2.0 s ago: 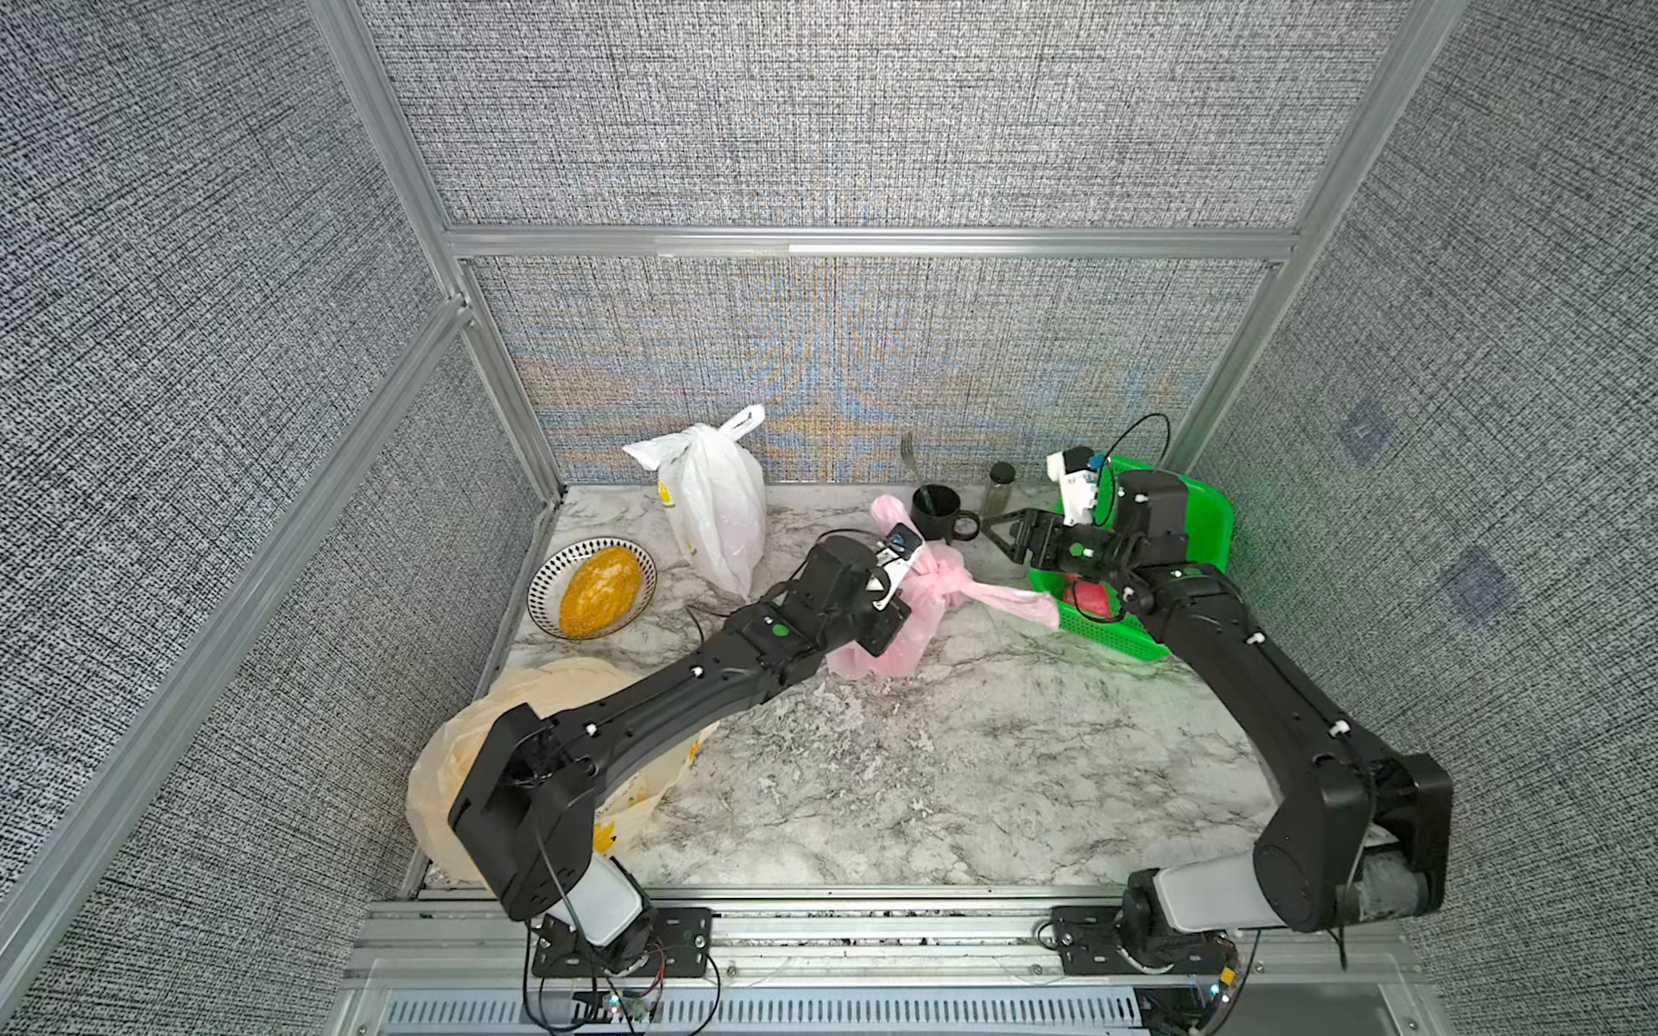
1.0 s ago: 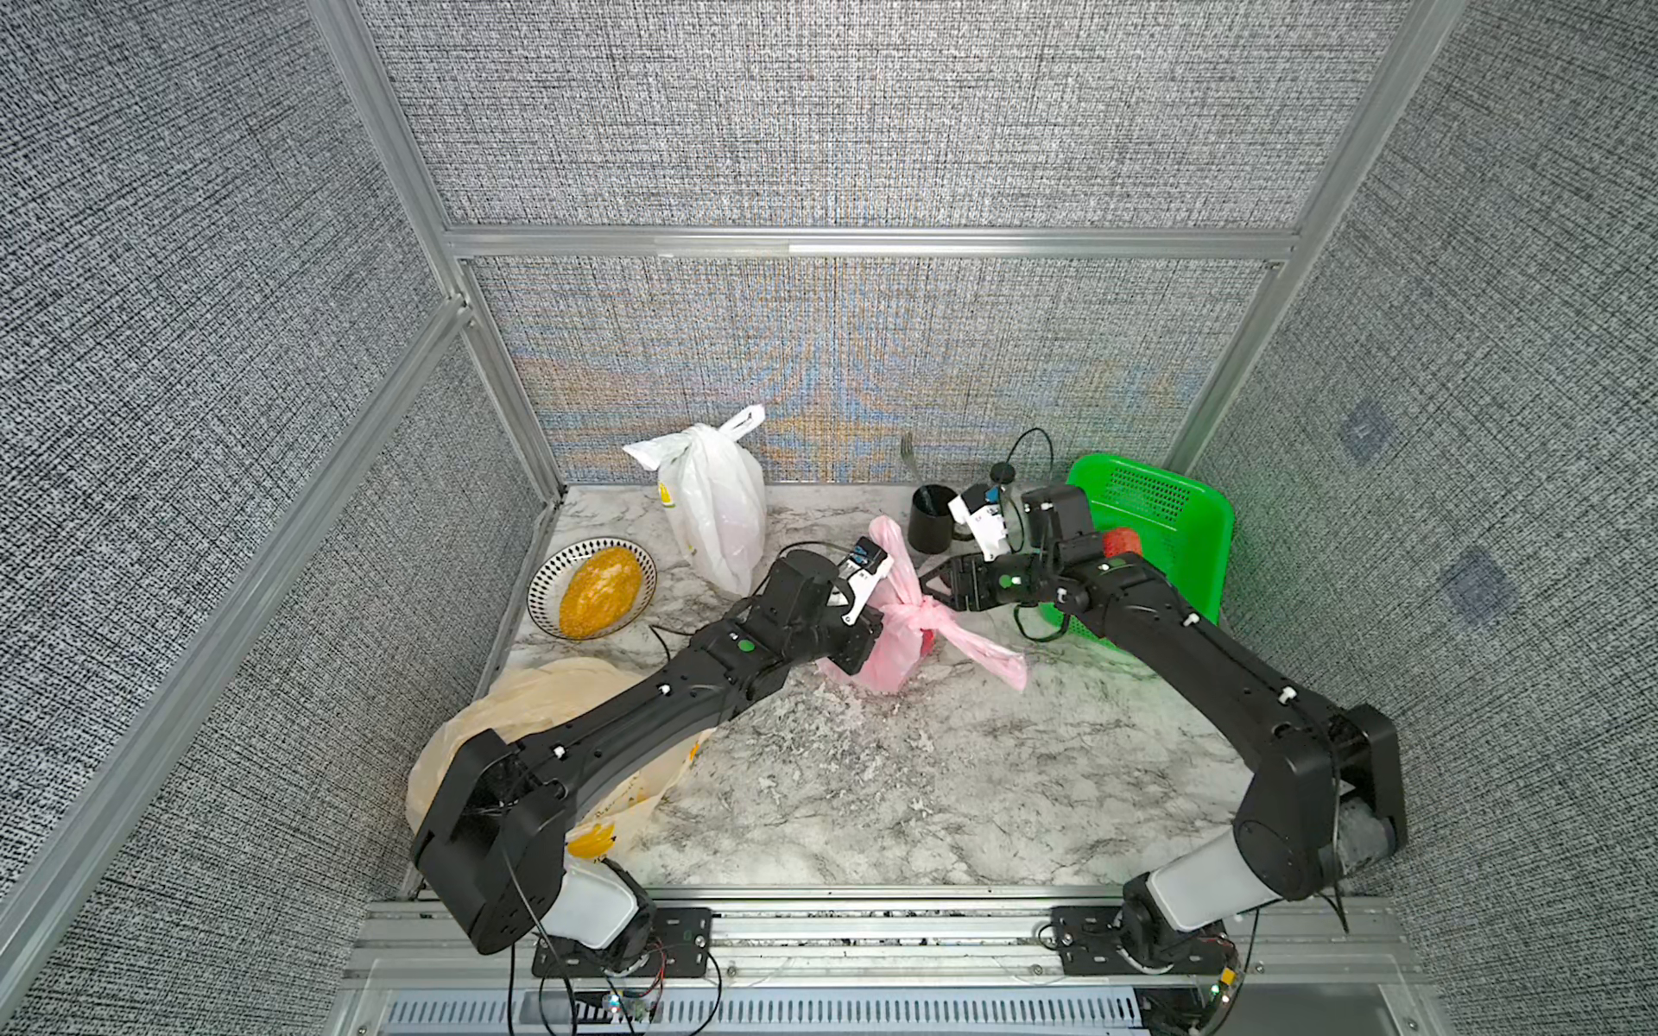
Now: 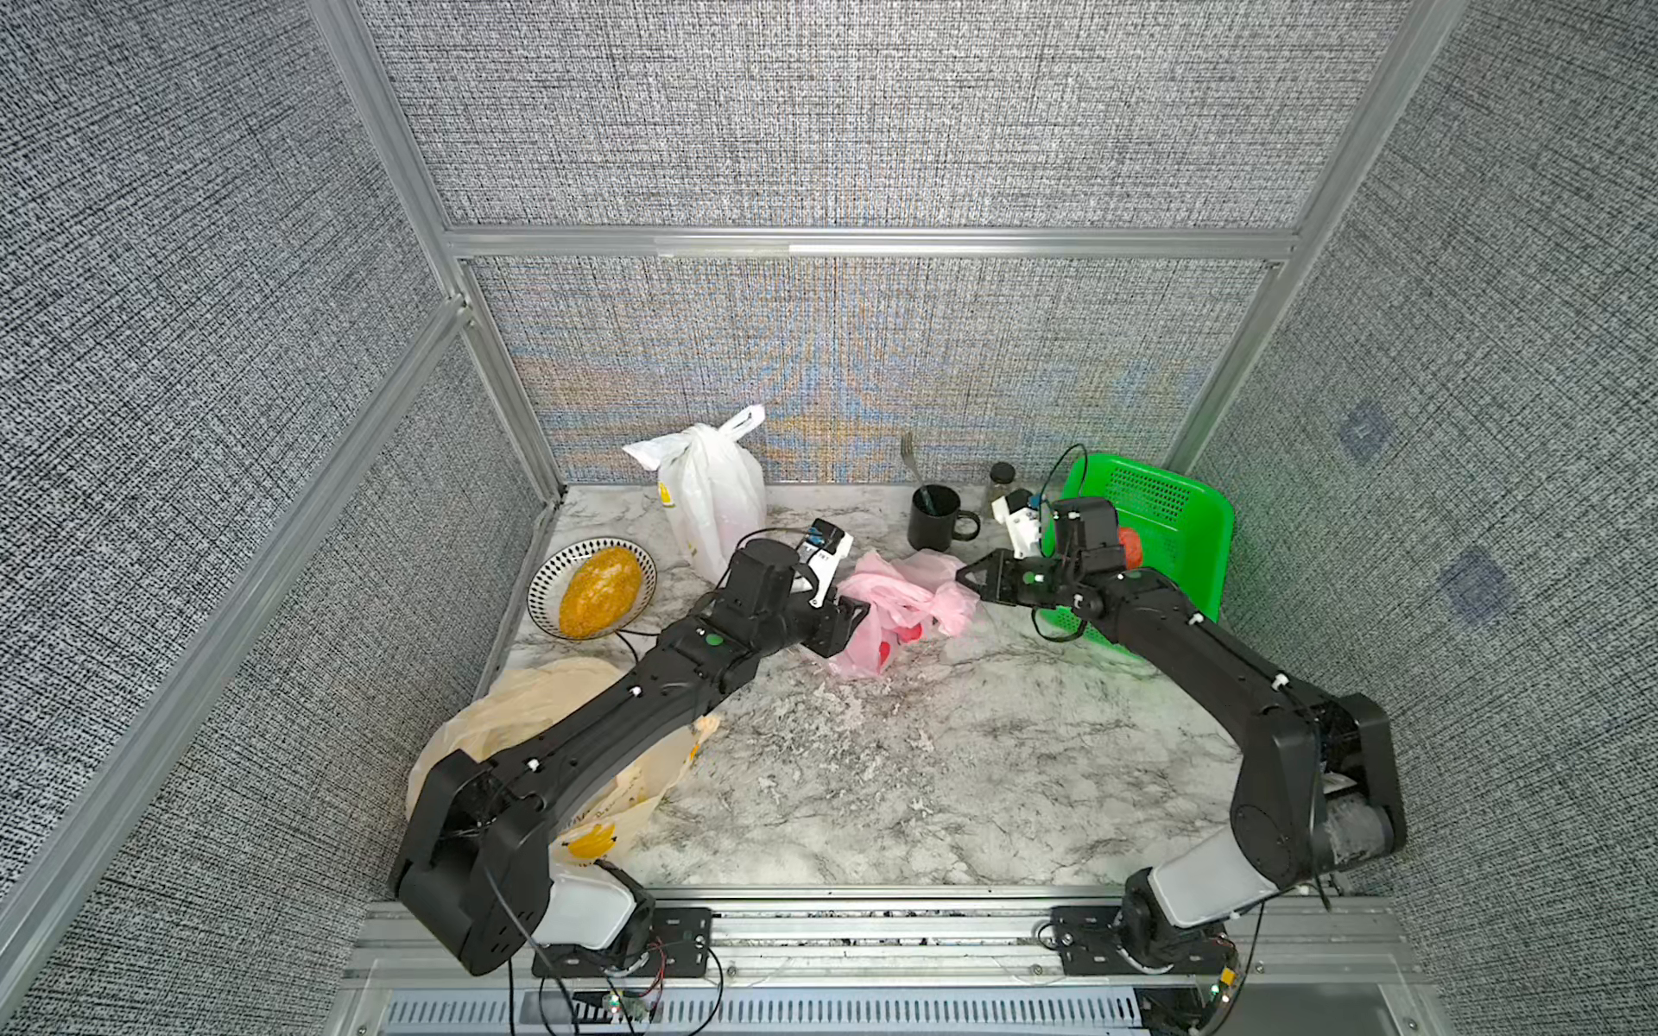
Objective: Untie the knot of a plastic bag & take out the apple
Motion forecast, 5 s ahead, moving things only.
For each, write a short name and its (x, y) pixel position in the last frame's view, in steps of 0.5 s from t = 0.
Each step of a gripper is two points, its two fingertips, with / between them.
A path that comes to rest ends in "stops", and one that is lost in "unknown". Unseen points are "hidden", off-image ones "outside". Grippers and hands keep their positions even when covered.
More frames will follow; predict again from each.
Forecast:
pink plastic bag: (896, 611) (889, 614) (889, 616) (889, 615) (889, 611) (886, 591) (881, 596) (856, 589) (844, 586) (856, 592) (868, 597)
robot's left gripper: (838, 592)/(868, 608) (873, 567)/(902, 597) (865, 550)/(888, 583) (884, 564)/(886, 566) (846, 572)/(848, 573) (859, 541)/(861, 542) (865, 538)/(867, 538) (864, 520)/(865, 521) (868, 508)/(869, 509) stops
robot's right gripper: (958, 575)/(960, 575) (951, 571)/(952, 571) (953, 576)/(954, 576) (956, 589)/(957, 589) (985, 597)/(987, 597) (976, 533)/(1011, 530) (972, 498)/(1007, 497) (896, 575)/(915, 554) (904, 612)/(935, 583) (923, 526)/(961, 502) (911, 539)/(951, 507)

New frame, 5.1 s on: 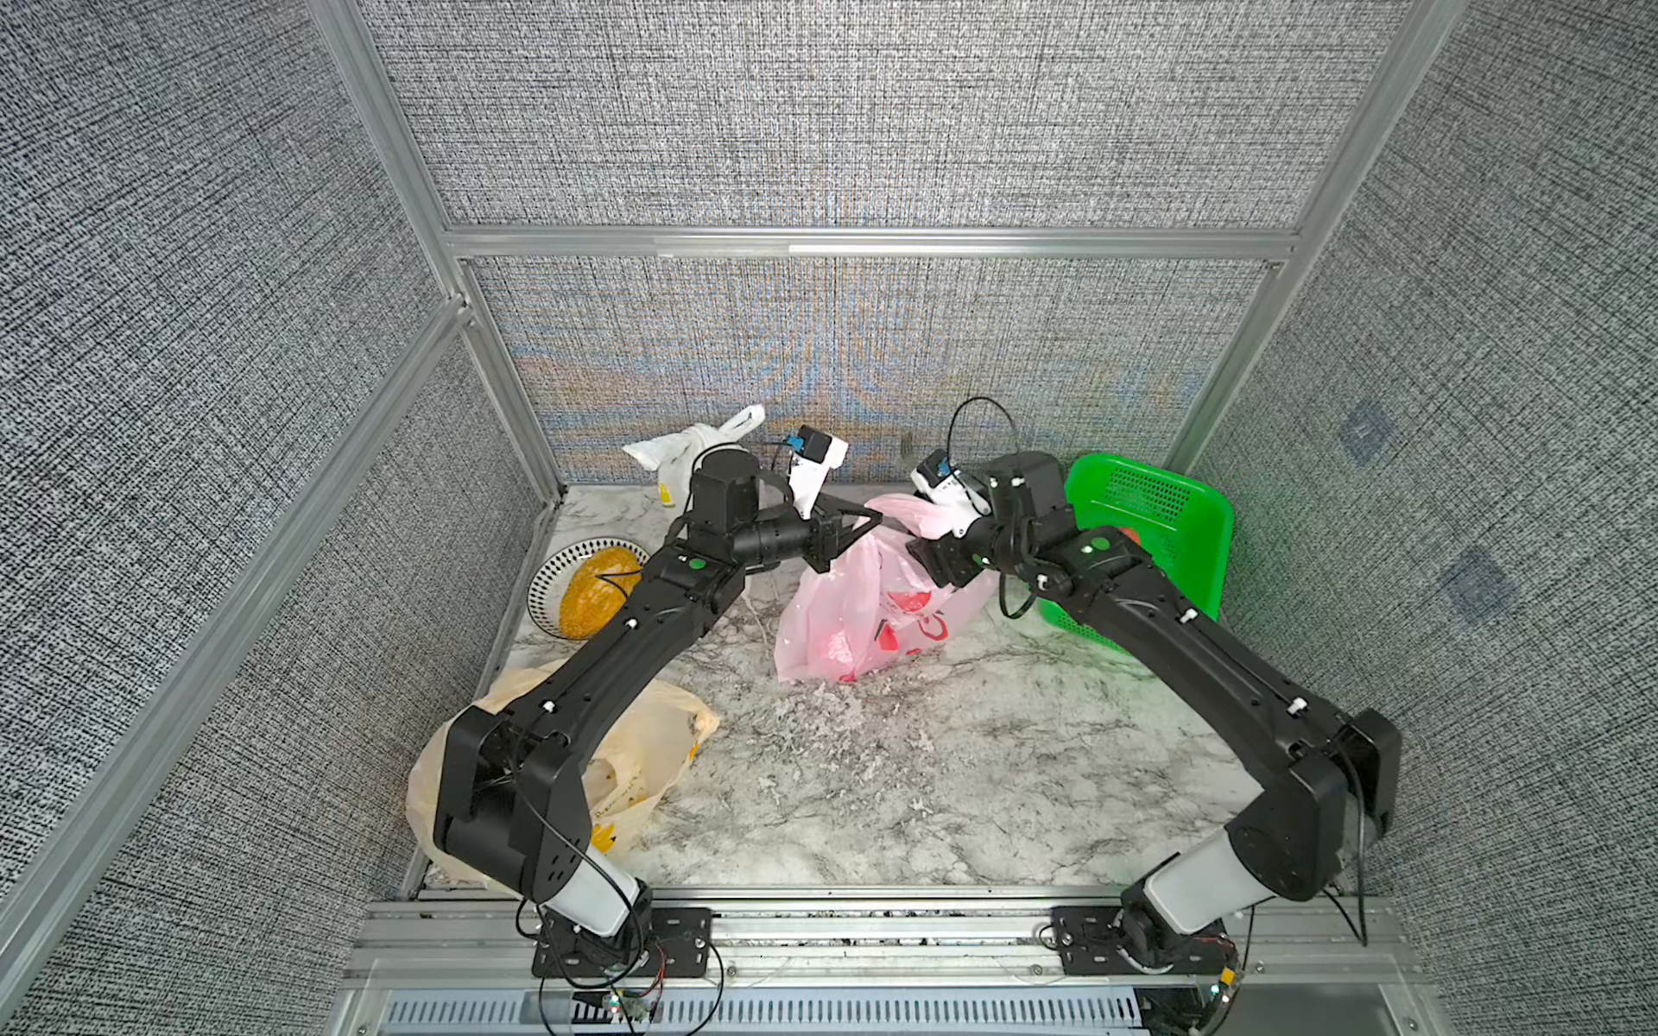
pink plastic bag: (870, 598) (859, 603) (852, 607) (858, 621) (871, 645) (859, 645) (869, 645) (881, 660) (897, 665) stops
robot's left gripper: (879, 515)/(880, 515) (880, 514)/(880, 515) (883, 523)/(886, 526) (843, 493)/(873, 504) (745, 511)/(792, 511) (762, 629)/(793, 630) (820, 666)/(864, 667) (823, 615)/(870, 607) (848, 595)/(849, 595) (869, 586)/(871, 586) (869, 583)/(870, 583)
robot's right gripper: (910, 545)/(950, 512) (888, 573)/(922, 535) (882, 560)/(894, 546) (898, 595)/(899, 594) (907, 608)/(908, 607) (879, 598)/(880, 597) (877, 598)/(879, 598) (887, 640)/(889, 639) (910, 630)/(946, 620) (888, 613)/(935, 589) (899, 629)/(933, 613)

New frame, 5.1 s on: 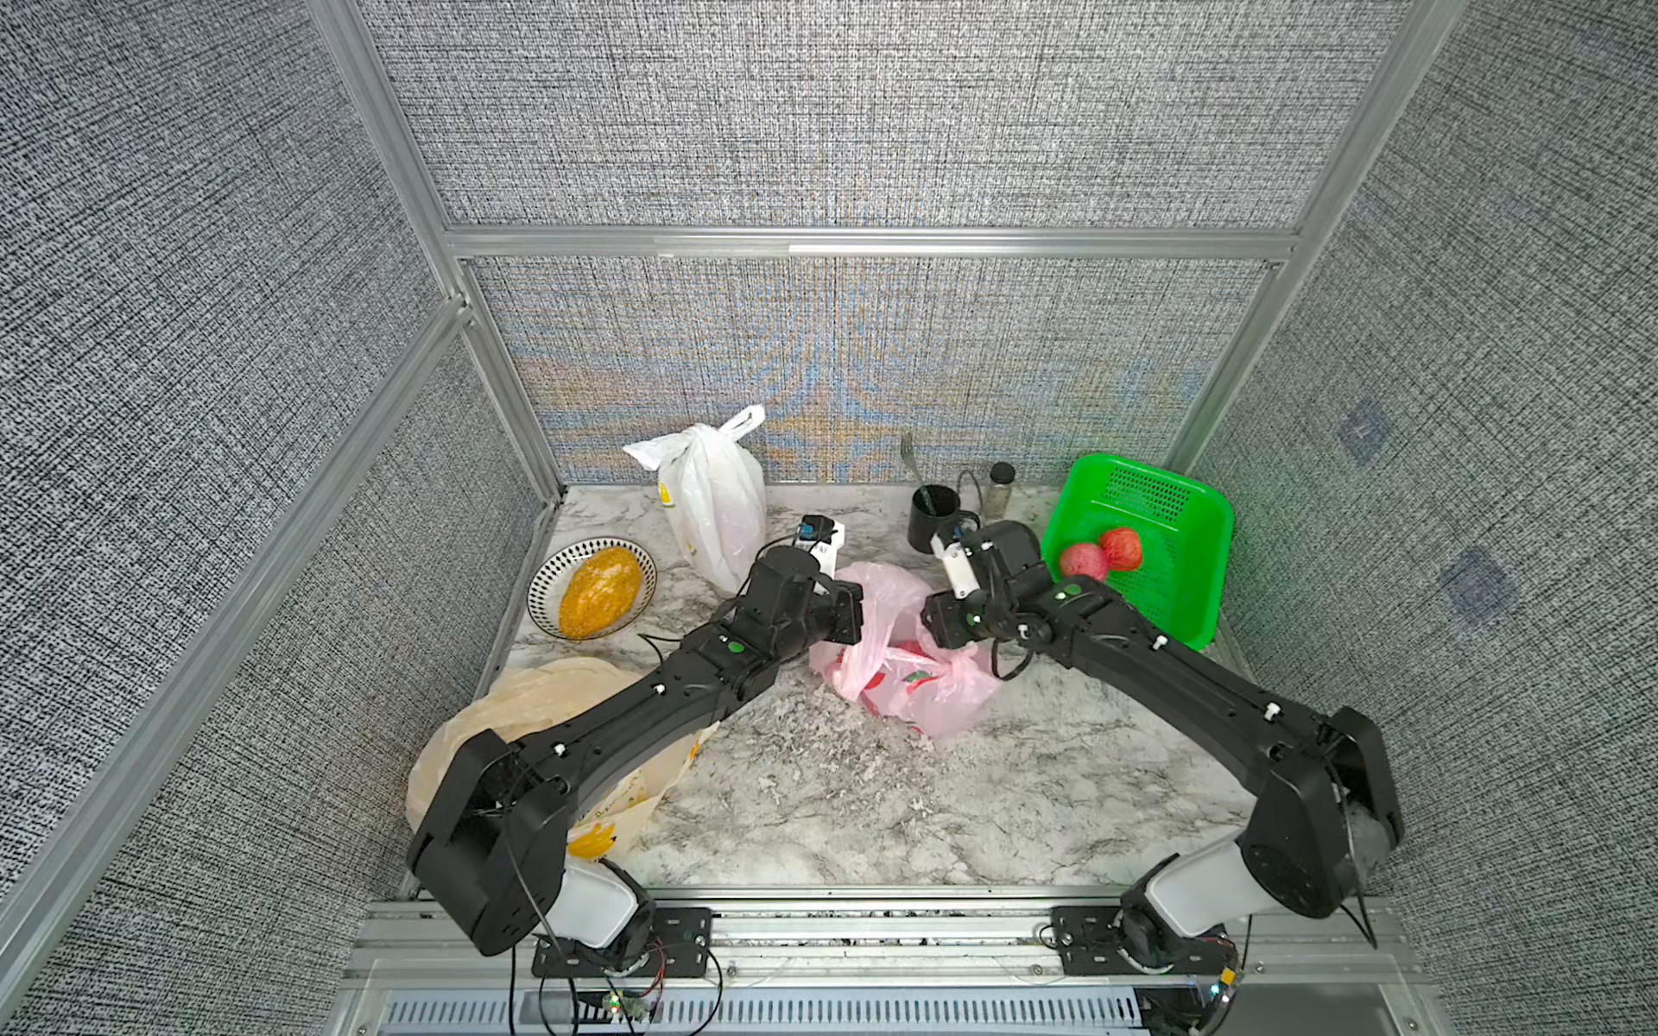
pink plastic bag: (901, 658) (894, 668) (891, 666) (876, 684) (864, 697) (864, 701) (869, 715) (876, 725) (876, 725) (874, 701) (867, 671)
robot's left gripper: (865, 591)/(866, 591) (800, 634)/(801, 634) (789, 630)/(798, 630) (792, 616)/(805, 615) (775, 638)/(797, 631) (759, 595)/(805, 592) (859, 585)/(905, 629) (883, 606)/(908, 661) (868, 617)/(889, 675) (853, 598)/(868, 632) (831, 592)/(833, 593)
robot's right gripper: (925, 617)/(959, 606) (1003, 619)/(1041, 623) (995, 589)/(1039, 591) (882, 628)/(913, 611) (909, 793)/(932, 776) (908, 798)/(933, 782) (910, 793)/(934, 778) (915, 786)/(939, 772) (916, 784)/(940, 771) (916, 784)/(941, 771) (926, 767)/(958, 755)

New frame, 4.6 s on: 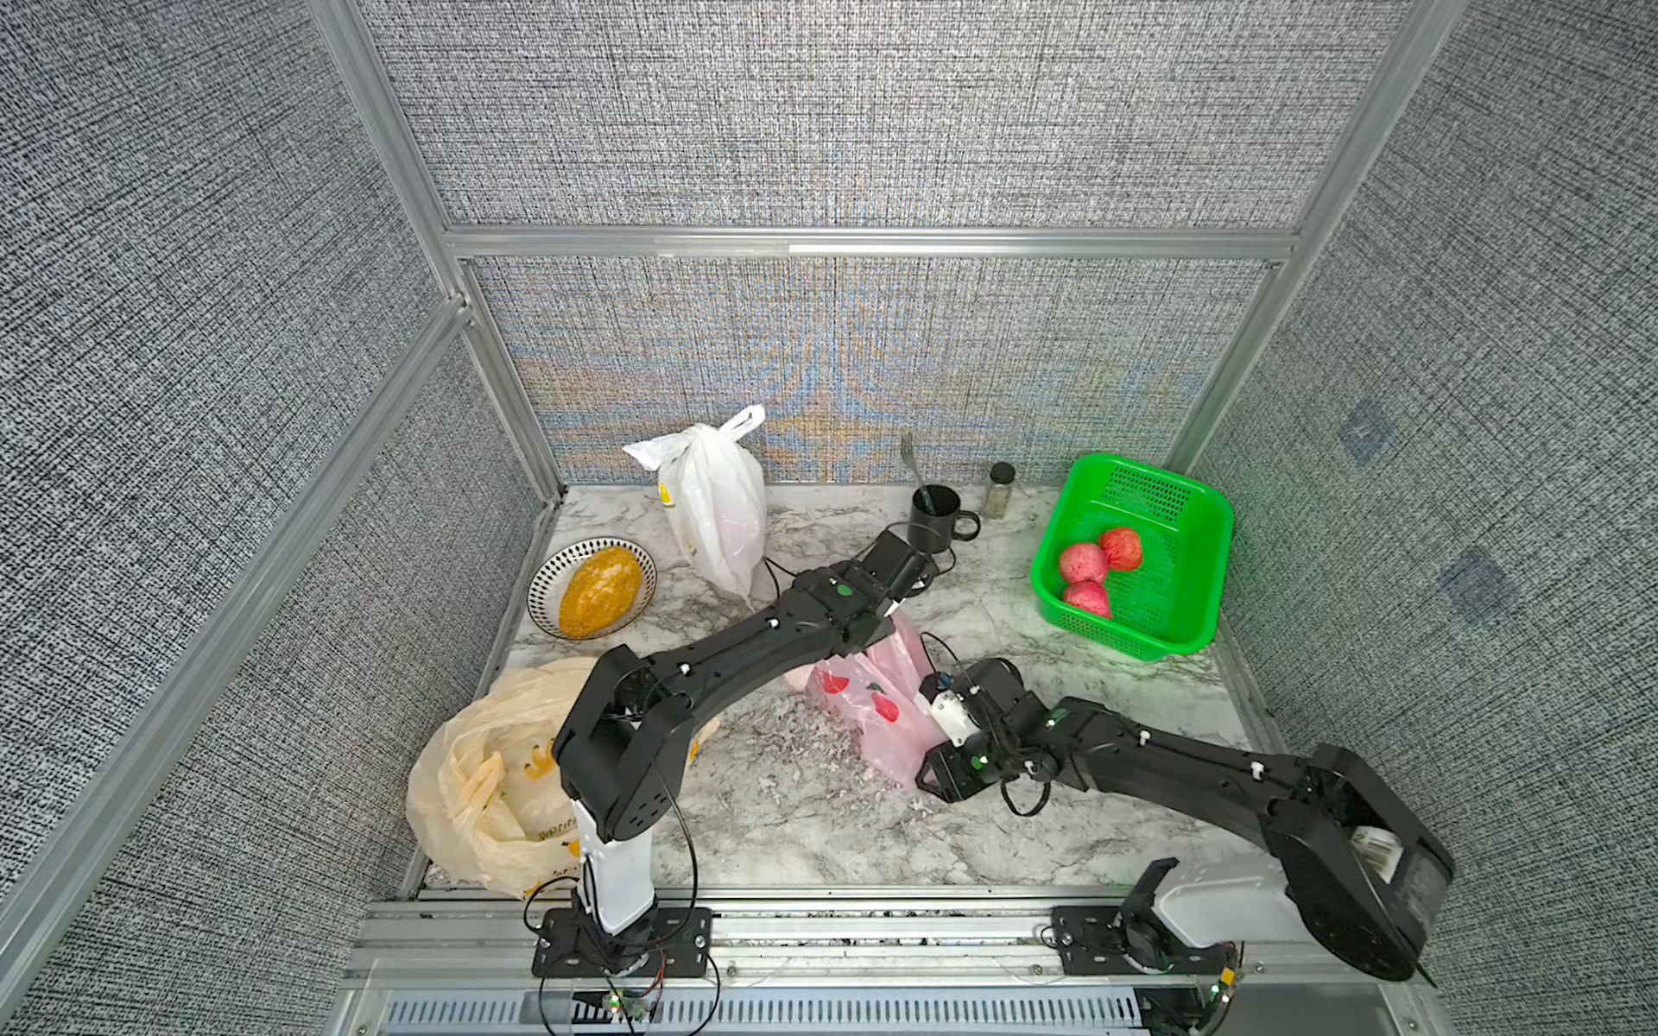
pink plastic bag: (873, 694) (865, 662) (857, 646) (851, 647) (852, 644) (855, 640) (857, 640) (864, 640) (870, 651) (881, 681) (890, 695)
robot's left gripper: (851, 595)/(855, 603) (840, 598)/(842, 598) (850, 606)/(852, 606) (830, 604)/(831, 604) (800, 603)/(800, 602) (791, 608)/(794, 606) (804, 595)/(811, 592) (809, 607)/(819, 603) (799, 636)/(821, 628) (796, 646)/(825, 639) (790, 612)/(831, 607)
robot's right gripper: (917, 784)/(941, 772) (920, 741)/(956, 727) (865, 654)/(895, 635) (871, 650)/(896, 637) (933, 740)/(962, 730) (923, 719)/(953, 709) (846, 618)/(875, 602) (874, 591)/(903, 582) (904, 645)/(933, 638) (927, 732)/(957, 724) (906, 689)/(952, 676)

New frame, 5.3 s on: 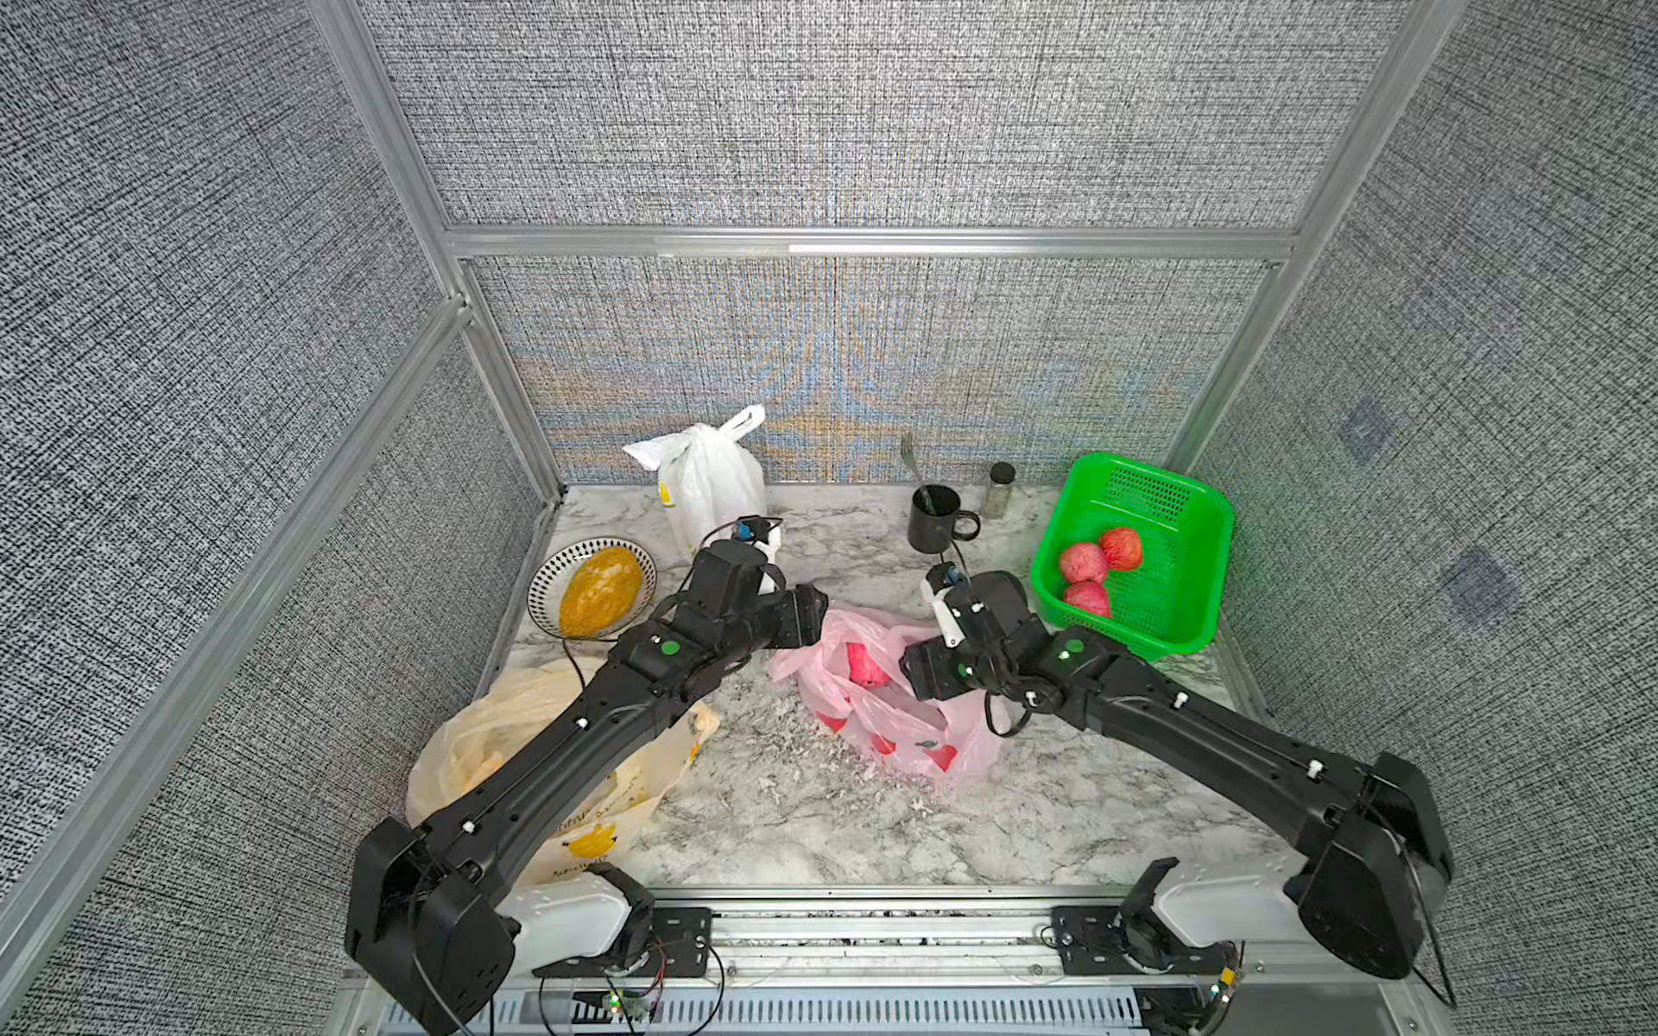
pink plastic bag: (894, 694) (917, 697) (927, 707) (929, 705) (928, 707) (925, 710) (925, 710) (927, 711) (927, 715) (927, 715) (926, 699)
robot's left gripper: (782, 603)/(827, 601) (838, 678)/(878, 686) (841, 694)/(862, 697) (837, 695)/(858, 698) (840, 691)/(861, 695) (842, 689)/(863, 692) (839, 693)/(859, 697) (829, 707)/(848, 712) stops
robot's right gripper: (903, 663)/(954, 646) (922, 664)/(975, 647) (929, 676)/(981, 657) (921, 610)/(975, 584) (905, 647)/(947, 619) (898, 687)/(938, 656) (909, 657)/(930, 644) (928, 628)/(931, 626) (878, 703)/(908, 673) (907, 678)/(913, 673) (934, 613)/(937, 611)

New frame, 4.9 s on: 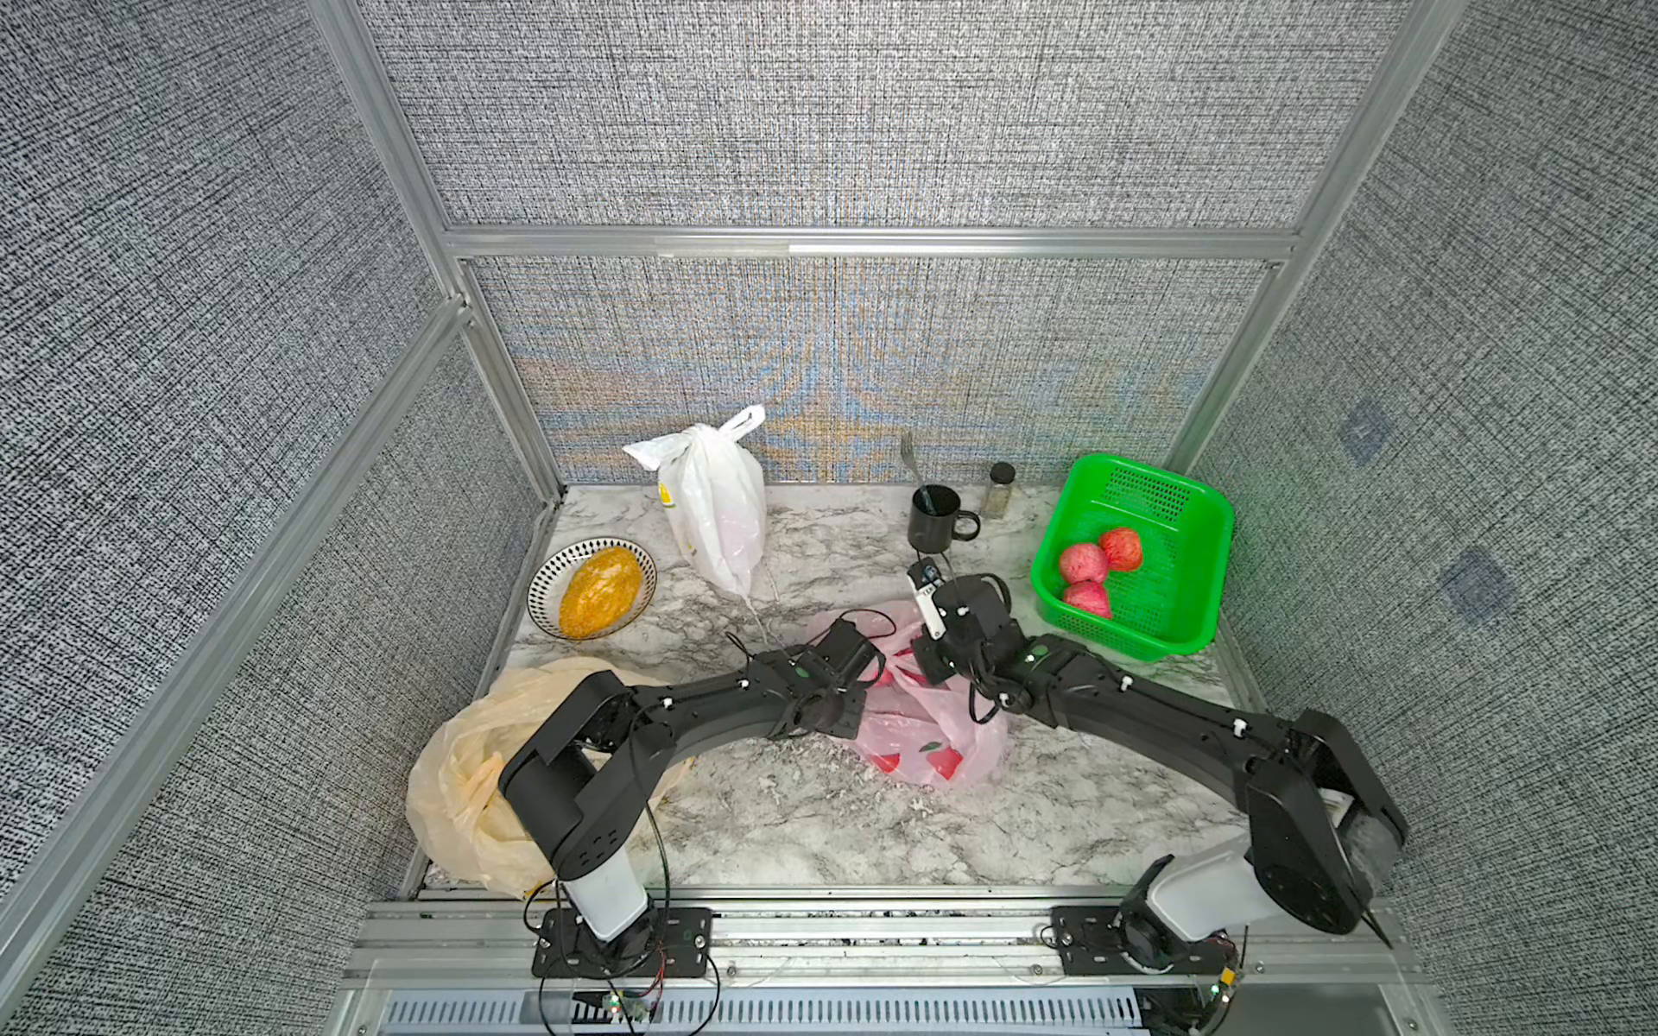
robot's left gripper: (831, 710)/(846, 714) (831, 714)/(845, 718) (834, 705)/(854, 711) (829, 658)/(872, 672) (828, 649)/(862, 660) (829, 647)/(849, 652) stops
robot's right gripper: (924, 628)/(927, 627) (955, 603)/(957, 602) (955, 626)/(970, 624) (939, 620)/(983, 611) (937, 614)/(978, 601) (912, 653)/(936, 642) (951, 749)/(977, 742) (925, 703)/(966, 690) (899, 660)/(939, 644) stops

